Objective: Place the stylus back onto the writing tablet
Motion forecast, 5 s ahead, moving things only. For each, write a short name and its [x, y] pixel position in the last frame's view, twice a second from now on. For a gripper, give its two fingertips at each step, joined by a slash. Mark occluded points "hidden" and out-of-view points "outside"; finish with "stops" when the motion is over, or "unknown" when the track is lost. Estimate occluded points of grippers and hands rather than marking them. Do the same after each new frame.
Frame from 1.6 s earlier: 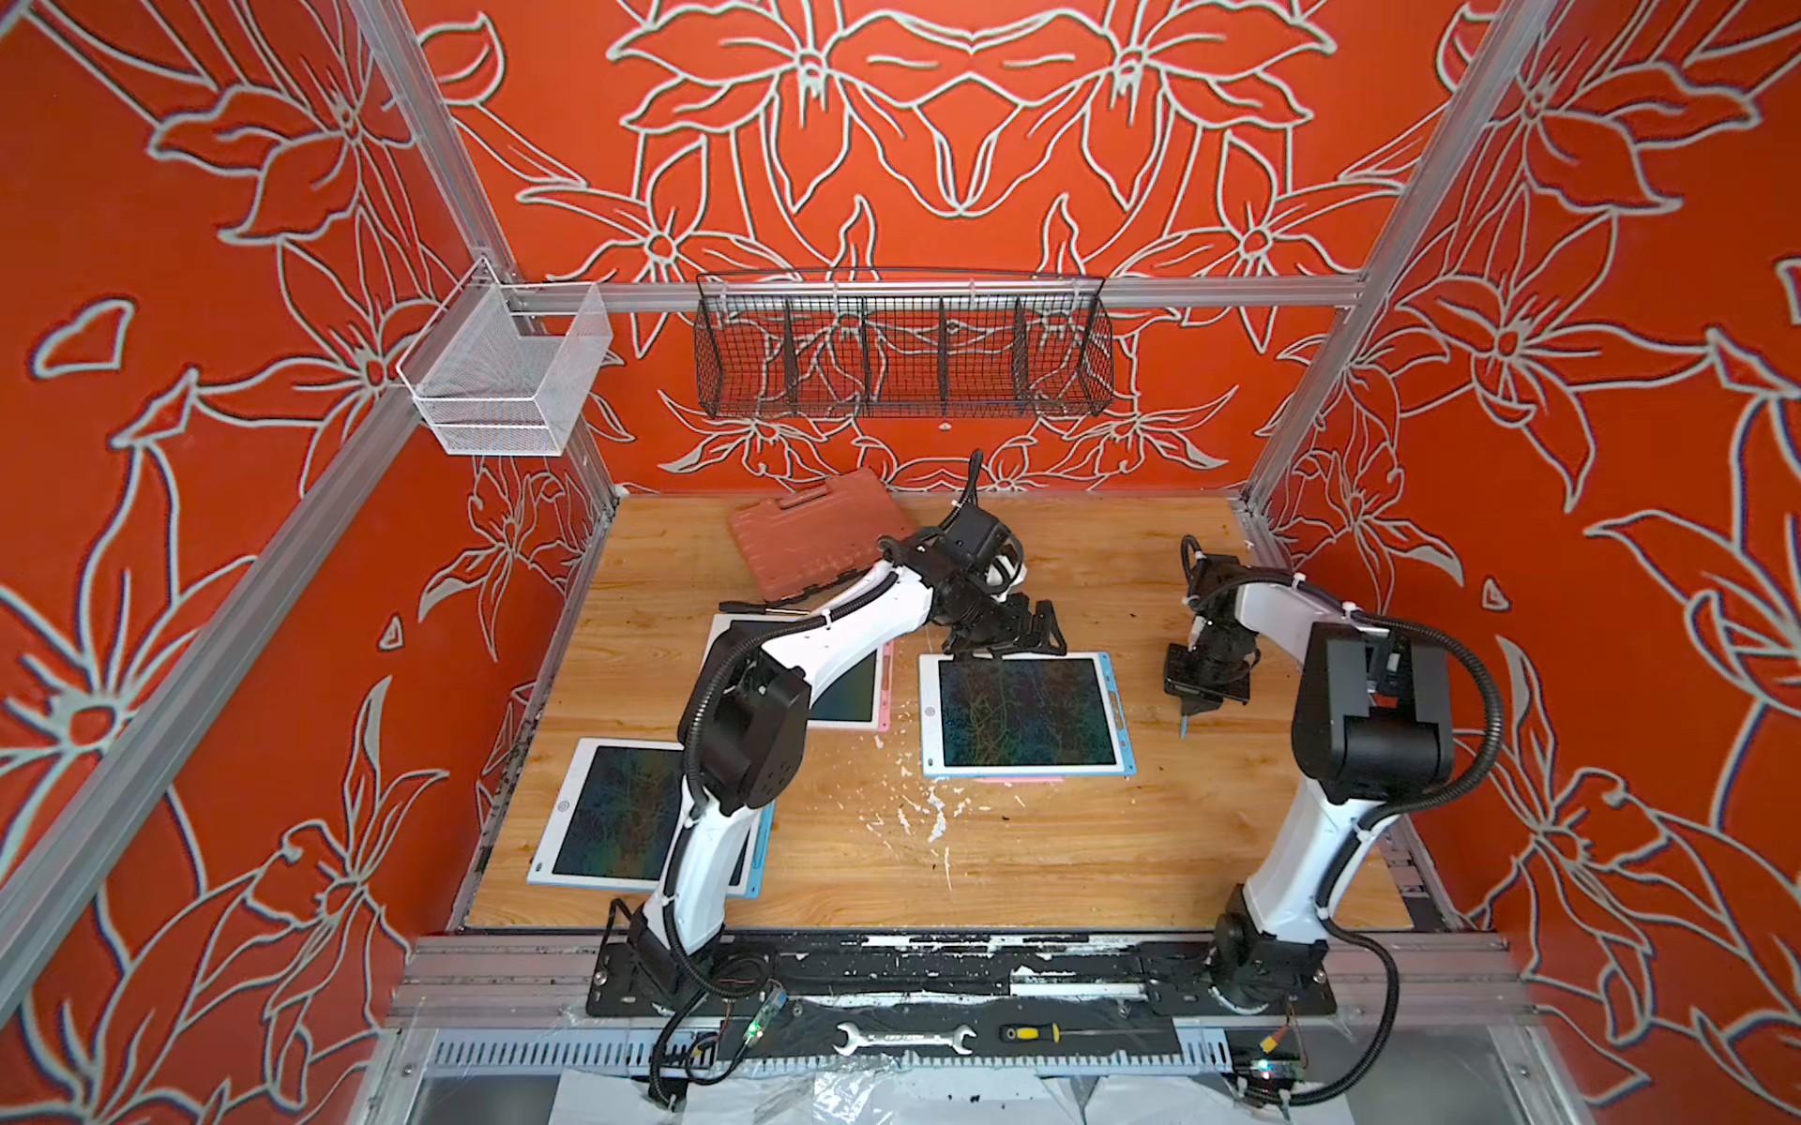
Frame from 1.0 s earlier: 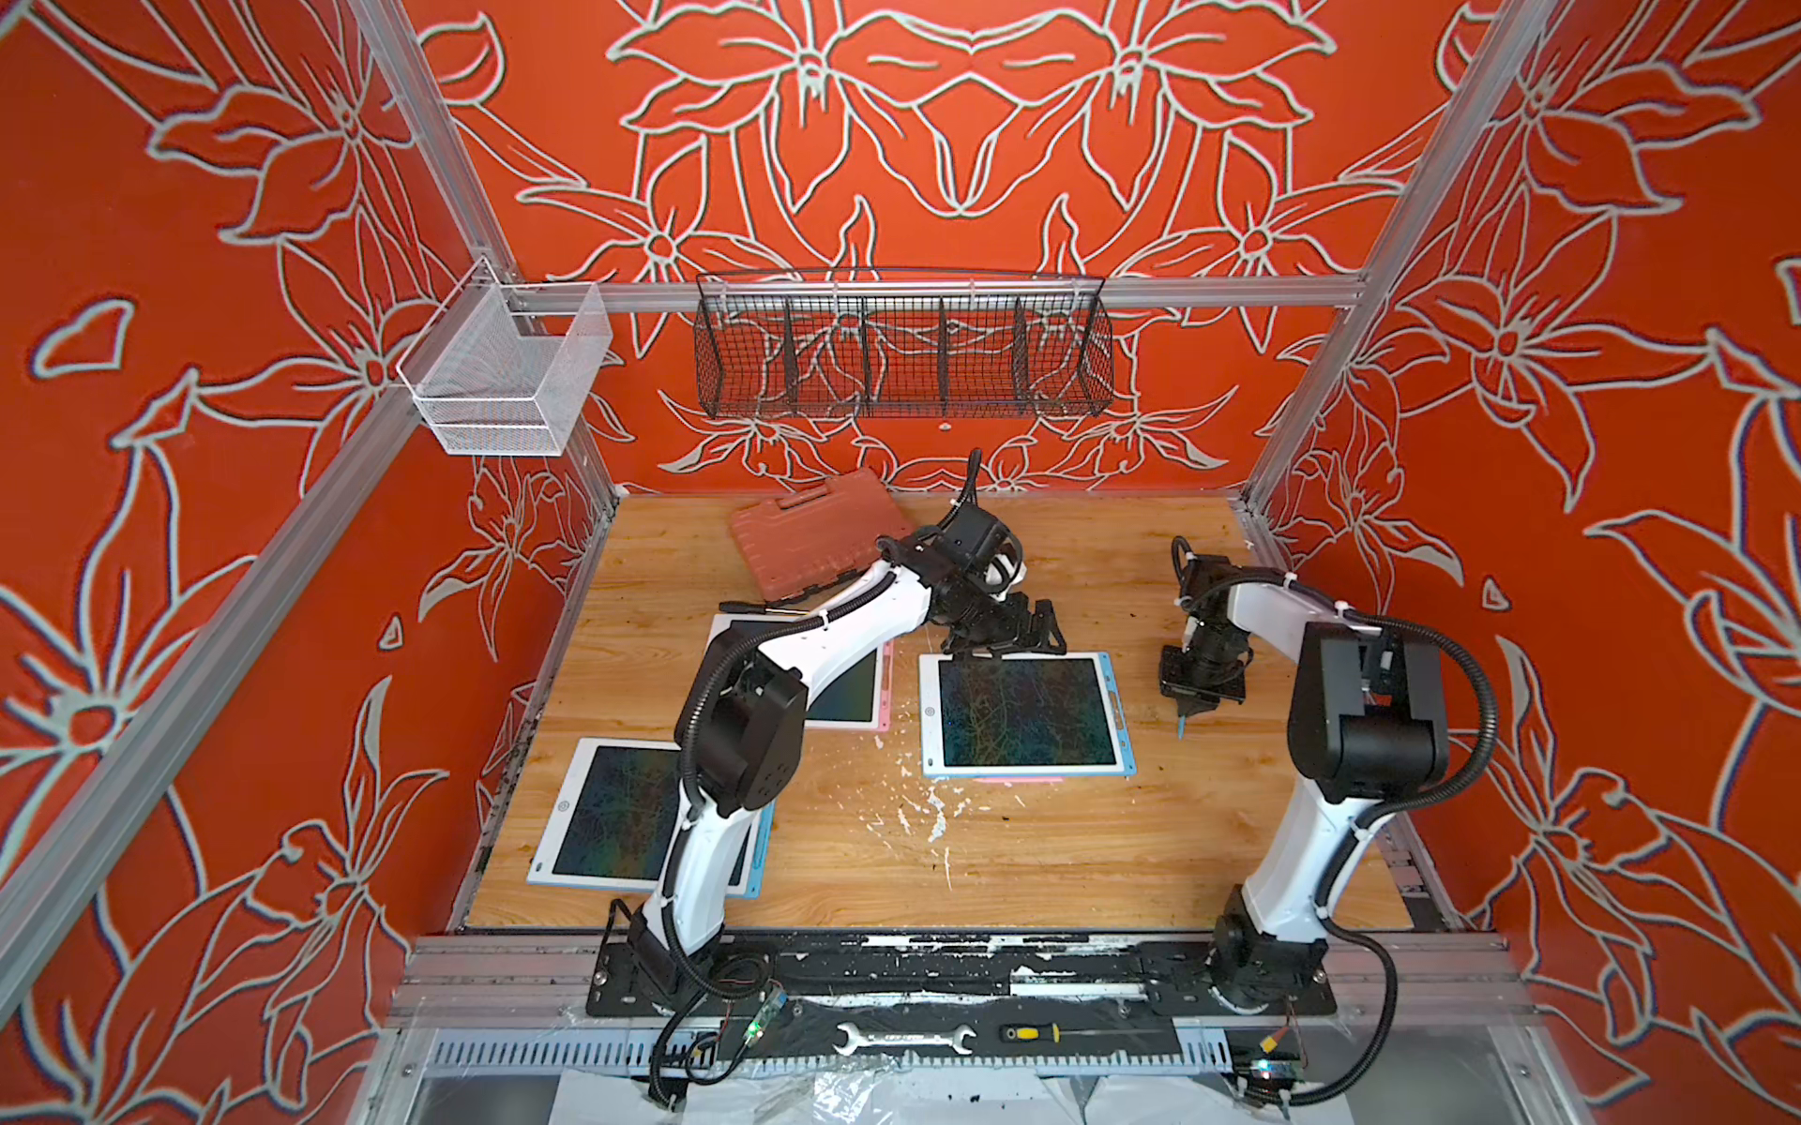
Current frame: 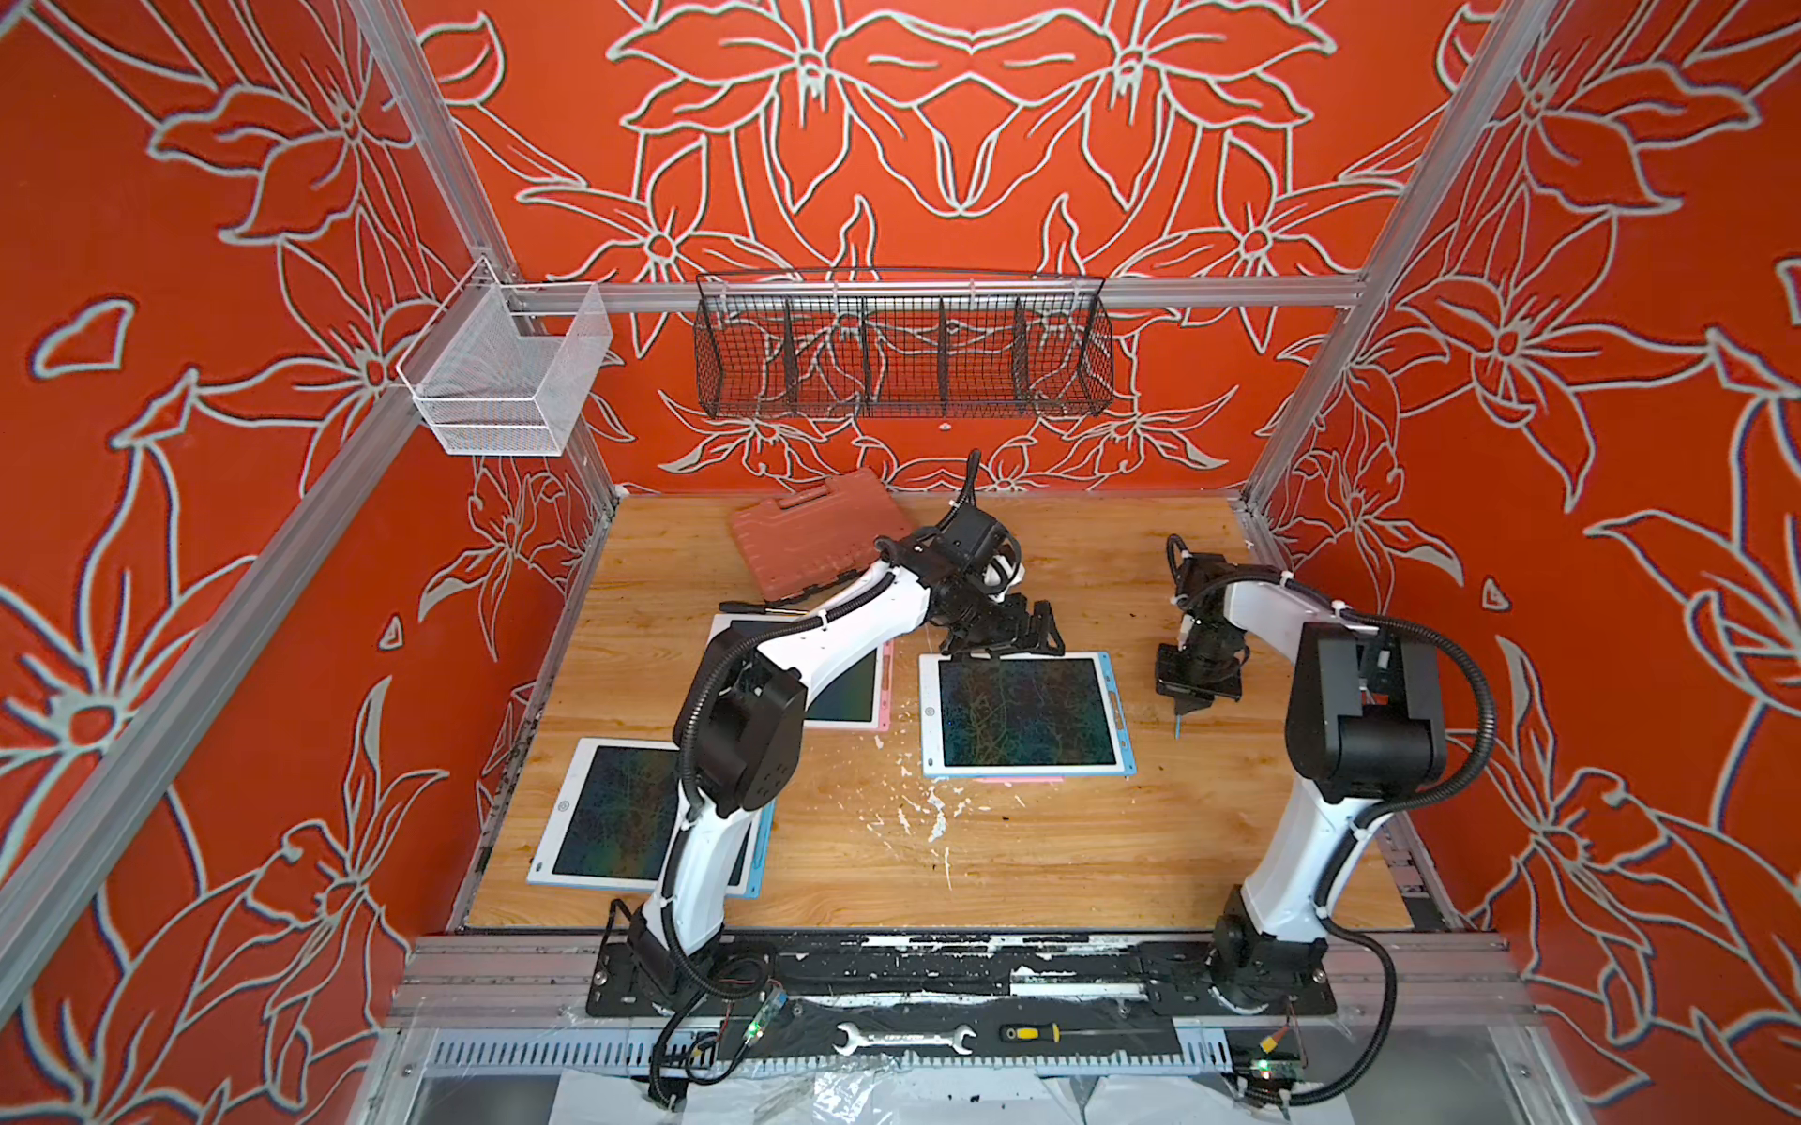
blue stylus: [1176, 712] [1173, 712] [1169, 712] [1168, 712] [1168, 712] [1164, 703] [1158, 696] [1139, 692] [1117, 689] [1103, 689] [1103, 696]
left gripper: [957, 658]/[1064, 650] [955, 658]/[1062, 650] [954, 658]/[1061, 650] [952, 658]/[1059, 650] [949, 658]/[1055, 650] [944, 658]/[1051, 650] [943, 658]/[1050, 647] [943, 658]/[1047, 644] [943, 658]/[1047, 644] [929, 681]/[1026, 662] [926, 686]/[1022, 664]
right gripper: [1171, 712]/[1182, 712] [1167, 710]/[1178, 710] [1164, 709]/[1175, 709] [1162, 709]/[1174, 709] [1162, 709]/[1174, 709] [1160, 698]/[1171, 698] [1152, 690]/[1164, 690] [1134, 687]/[1145, 687] [1112, 684]/[1123, 684] [1097, 683]/[1109, 683] [1099, 692]/[1110, 692]

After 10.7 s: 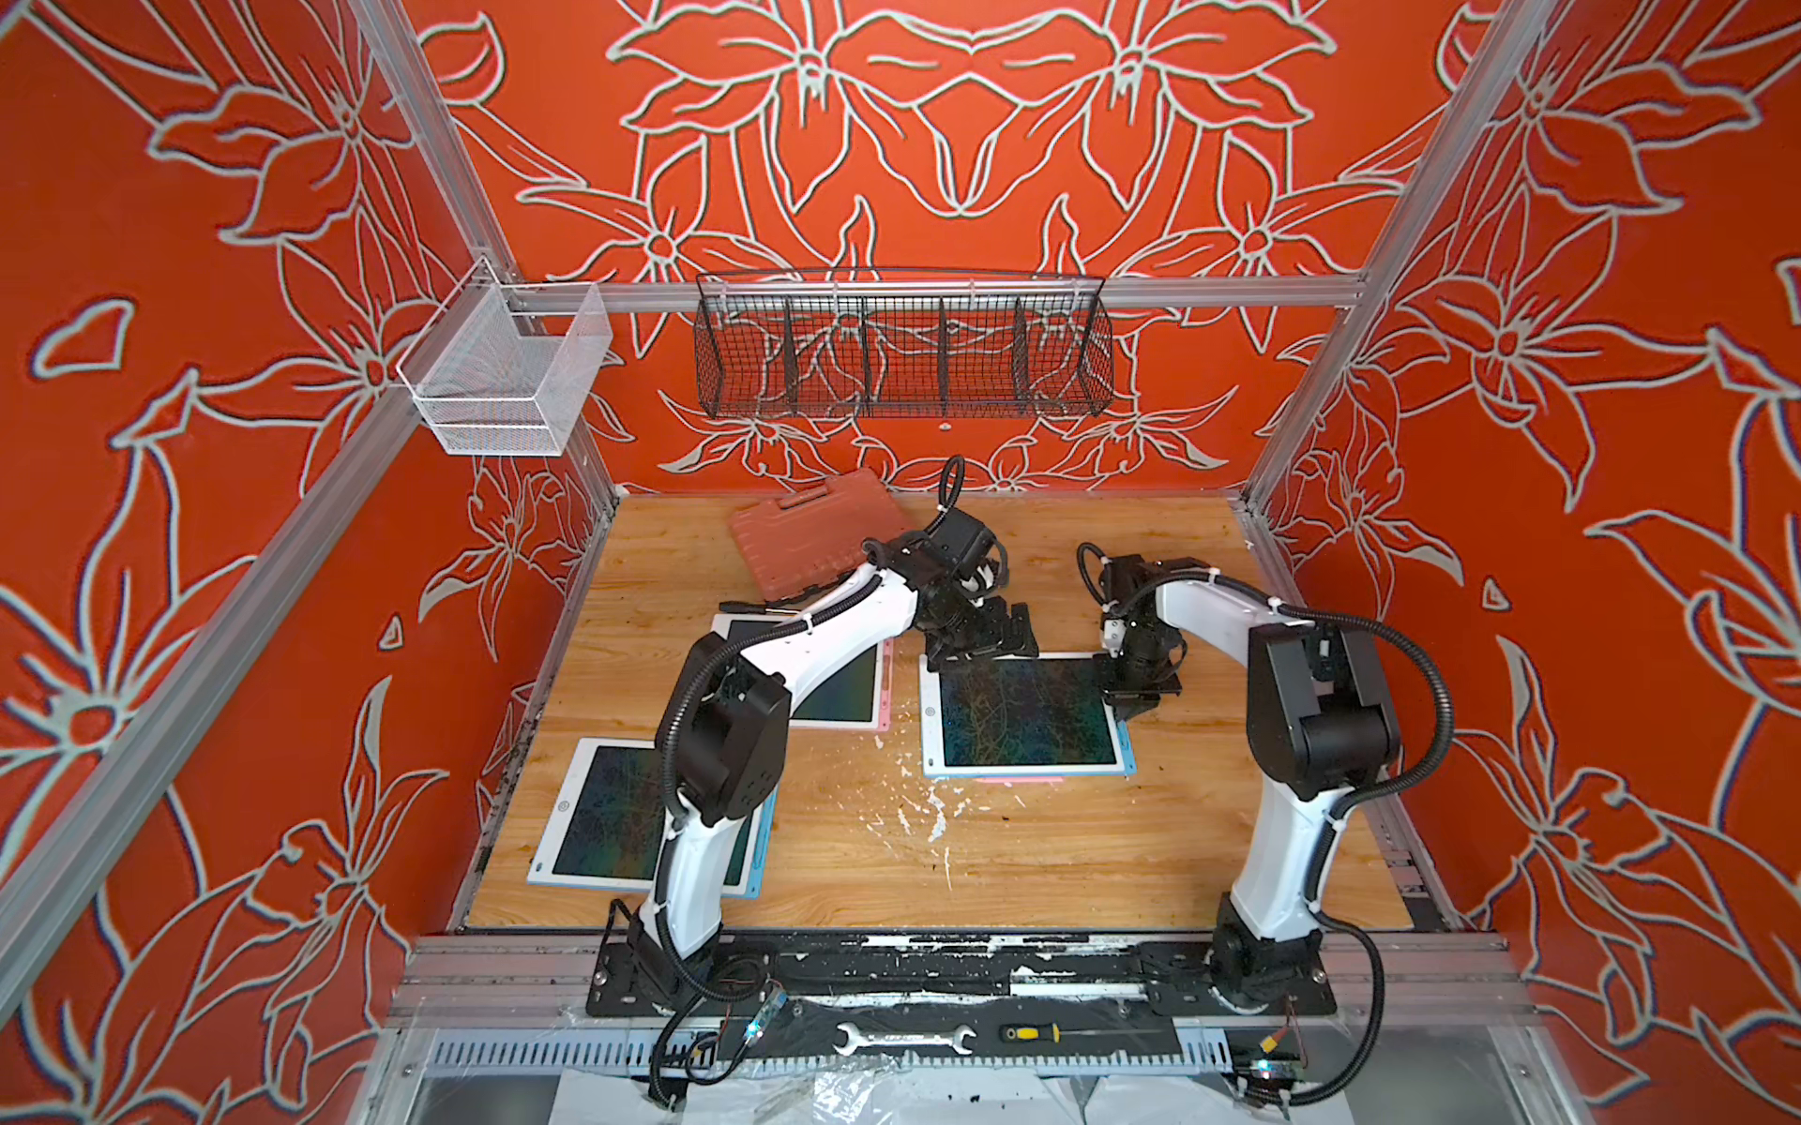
left gripper: [934, 667]/[1036, 650] [934, 667]/[1036, 652] [920, 689]/[1016, 667] [920, 689]/[1016, 667] [920, 689]/[1016, 667] [920, 689]/[1016, 667] [920, 689]/[1016, 667] [920, 689]/[1015, 667] [915, 688]/[1011, 665] [903, 688]/[999, 662] [889, 695]/[982, 667]
right gripper: [1106, 712]/[1123, 712] [1103, 695]/[1120, 695] [1117, 700]/[1129, 700] [1114, 704]/[1125, 704] [1112, 706]/[1123, 706] [1112, 705]/[1123, 705] [1112, 704]/[1123, 704] [1112, 706]/[1123, 706] [1113, 700]/[1128, 701] [1106, 669]/[1144, 676] [1095, 638]/[1168, 655]

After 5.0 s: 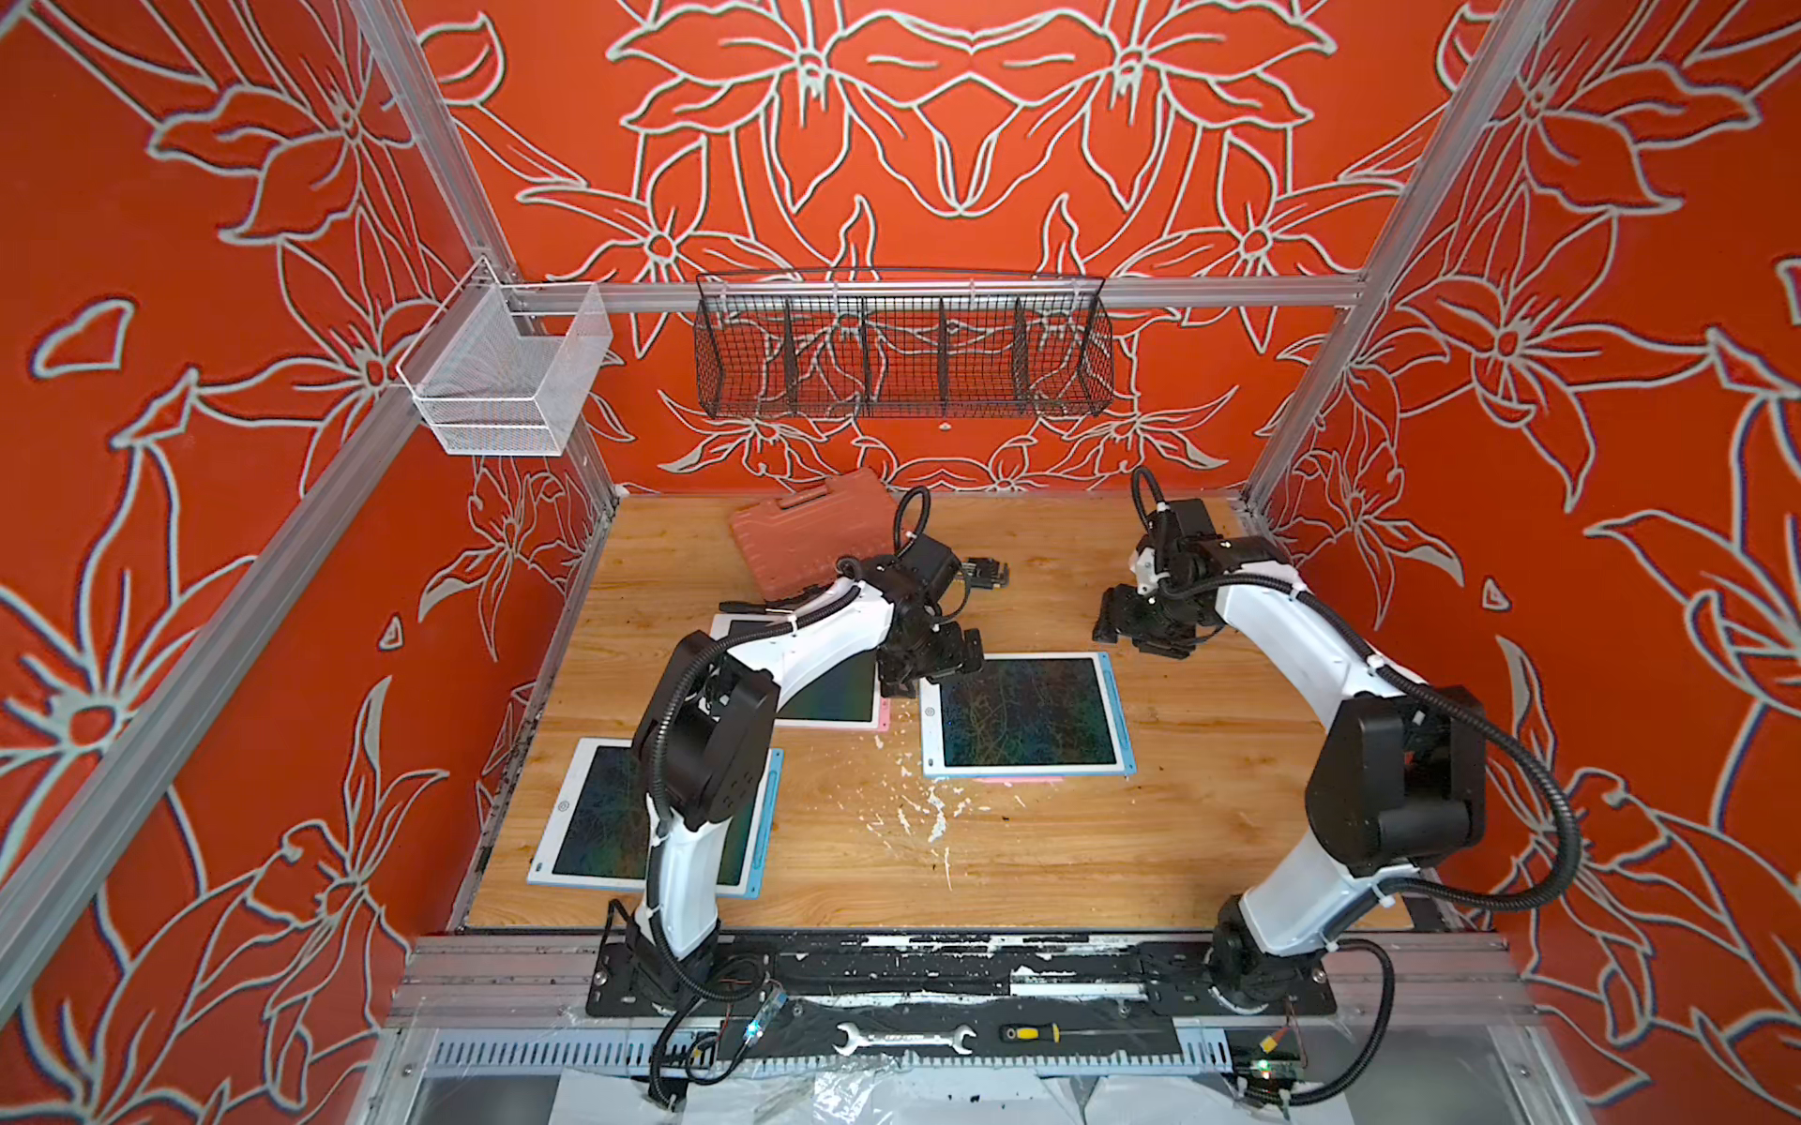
blue stylus: [1114, 714] [1114, 714] [1114, 714] [1117, 713] [1130, 709] [1153, 702] [1177, 696] [1201, 691] [1219, 689] stops
blue-edged writing tablet: [1027, 714] [1027, 714] [1027, 714] [1029, 714] [1042, 712] [1064, 705] [1087, 699] [1113, 694] [1132, 692] stops
left gripper: [889, 695]/[982, 667] [884, 709]/[977, 678] [894, 722]/[981, 692] [900, 731]/[982, 703] [912, 731]/[994, 702] [935, 725]/[1018, 694] [958, 718]/[1042, 685] [980, 713]/[1061, 677] [996, 708]/[1075, 672] [979, 702]/[1060, 667] [895, 683]/[985, 654]
right gripper: [1095, 638]/[1168, 655] [1086, 630]/[1165, 655] [1080, 628]/[1164, 654] [1074, 624]/[1162, 652] [1074, 623]/[1164, 651] [1078, 620]/[1170, 648] [1083, 617]/[1175, 645] [1083, 616]/[1176, 644] [1083, 616]/[1176, 644] [1078, 618]/[1171, 645] [1052, 631]/[1146, 648]

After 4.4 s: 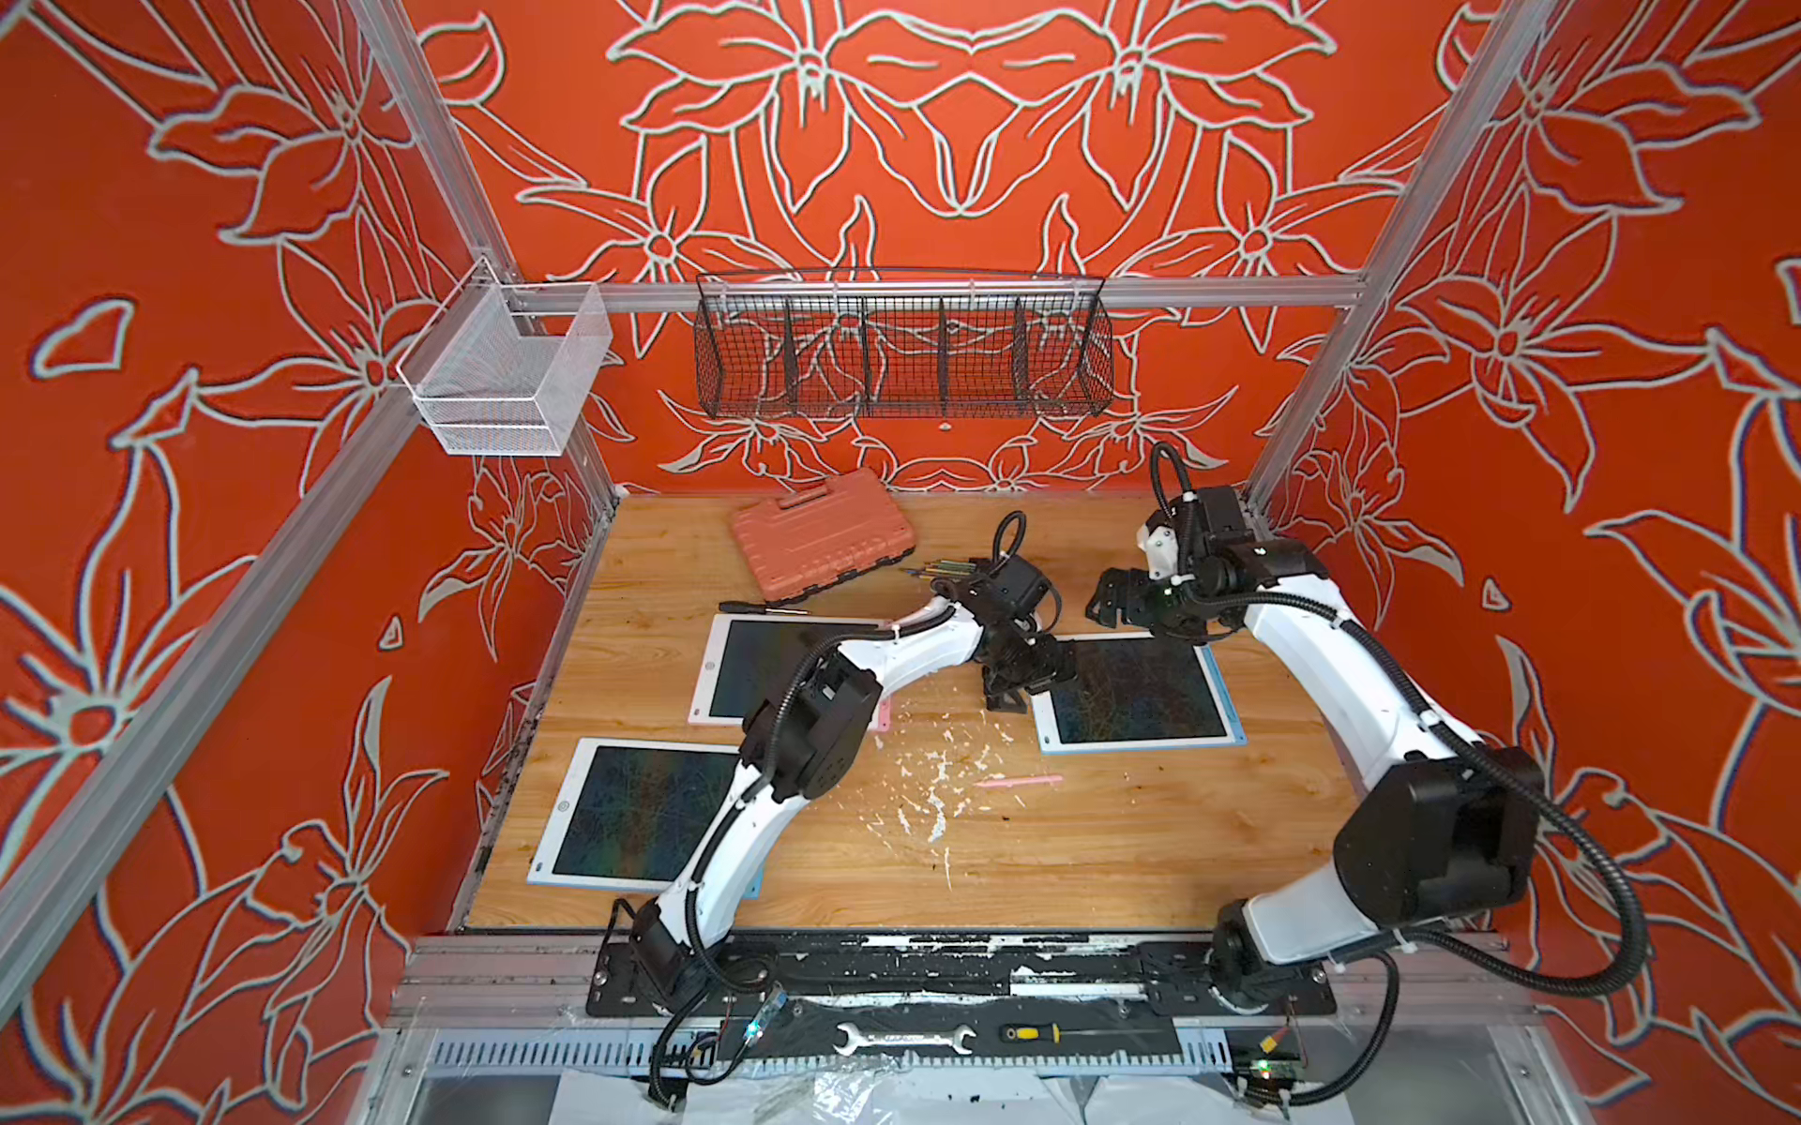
left gripper: [996, 706]/[1075, 669] [912, 687]/[1000, 657] [819, 675]/[915, 647] [729, 672]/[816, 619] [692, 681]/[771, 616] [674, 687]/[746, 619] [670, 692]/[737, 622] [669, 692]/[736, 622] [668, 692]/[735, 622] [662, 690]/[730, 621] [651, 685]/[720, 620]
right gripper: [1083, 616]/[1176, 644] [1057, 628]/[1151, 647] [1024, 644]/[1120, 658] [962, 636]/[1044, 650] [943, 636]/[1022, 655] [930, 642]/[1009, 663] [923, 648]/[1001, 670] stops

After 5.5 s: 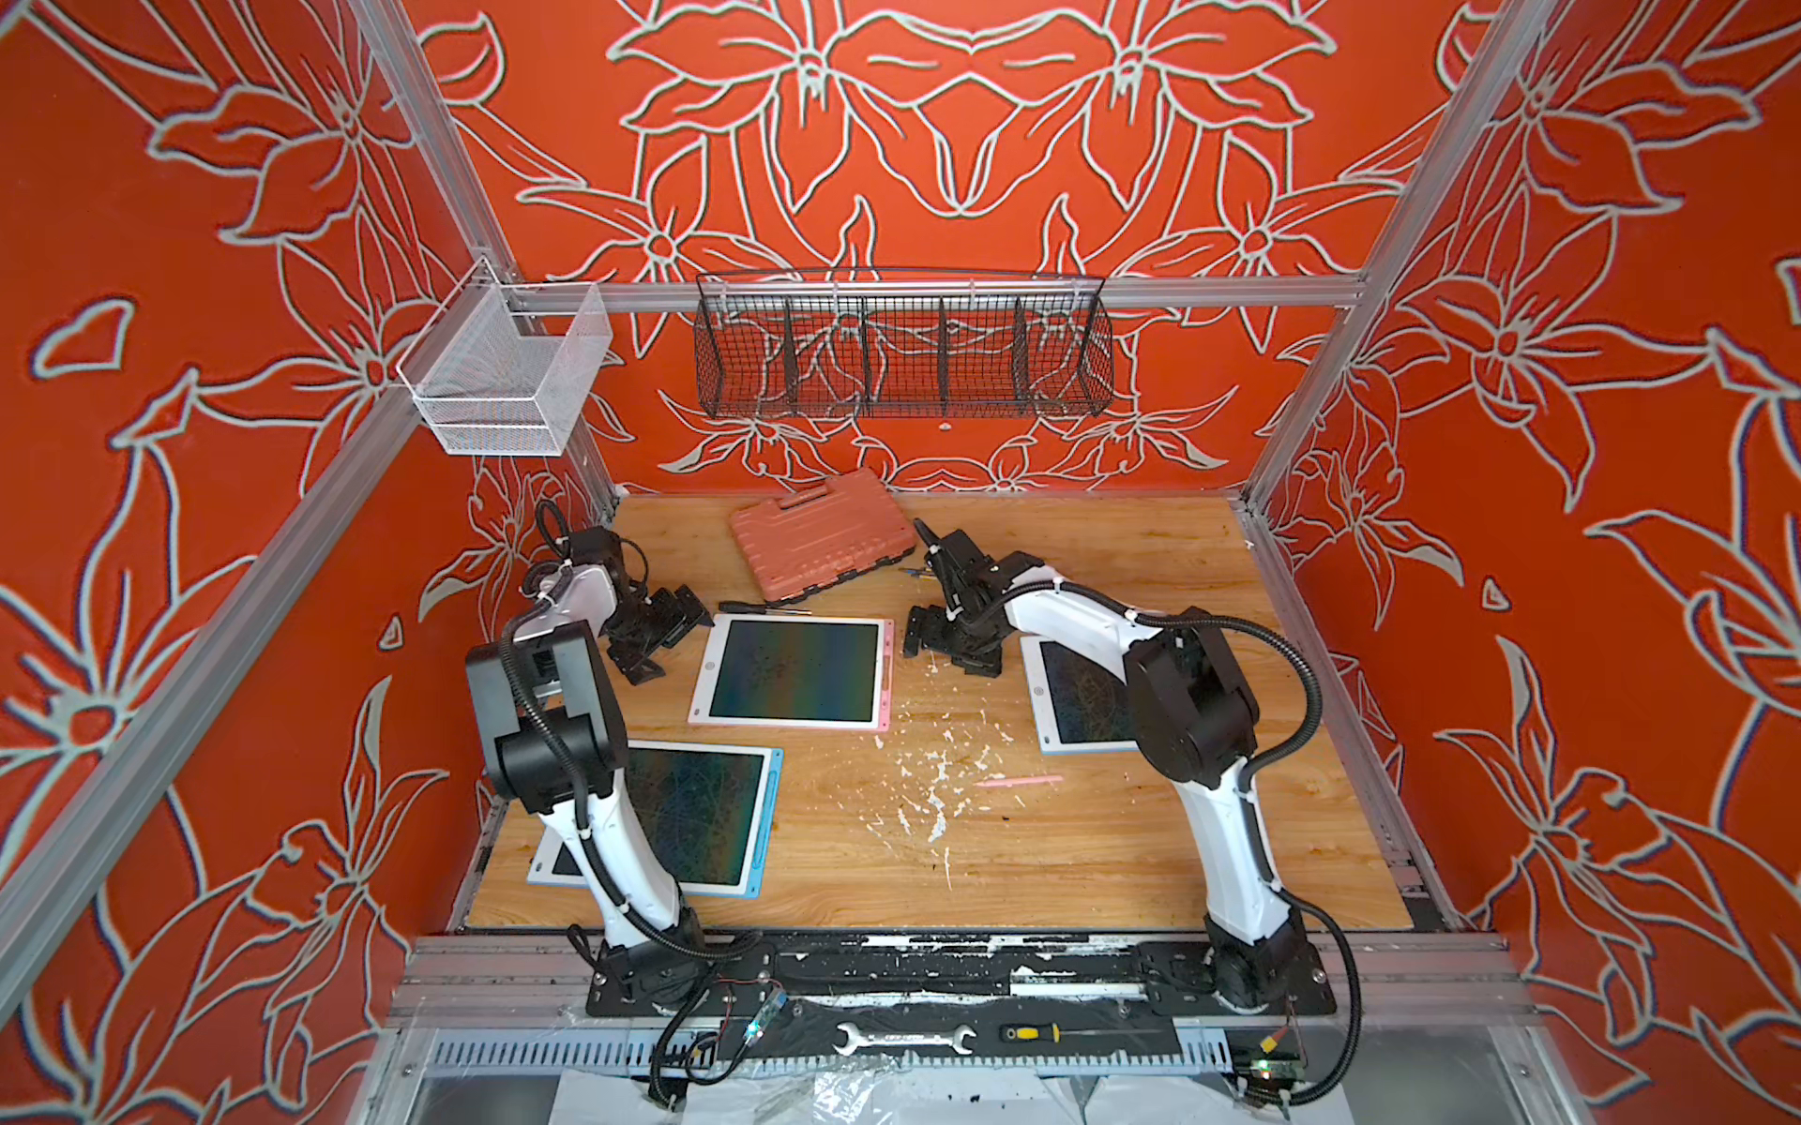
pink-edged writing tablet: [794, 672] [796, 672] [803, 672] [816, 672] [832, 672] [842, 676] [851, 682] [859, 688] stops
left gripper: [639, 681]/[709, 619] [653, 691]/[720, 626] [674, 696]/[739, 632] [689, 702]/[752, 637] [706, 703]/[765, 643] [714, 706]/[776, 648] [721, 710]/[783, 654] [728, 714]/[789, 660] [734, 717]/[796, 664] [726, 713]/[790, 664] [737, 697]/[822, 652]
right gripper: [906, 652]/[985, 675] [903, 650]/[981, 675] [896, 643]/[970, 668] [895, 641]/[968, 667] [888, 639]/[959, 667] [892, 646]/[962, 673] [900, 657]/[970, 682] [907, 667]/[978, 690] [906, 677]/[982, 697] [919, 678]/[1000, 693] [951, 717]/[1038, 717]

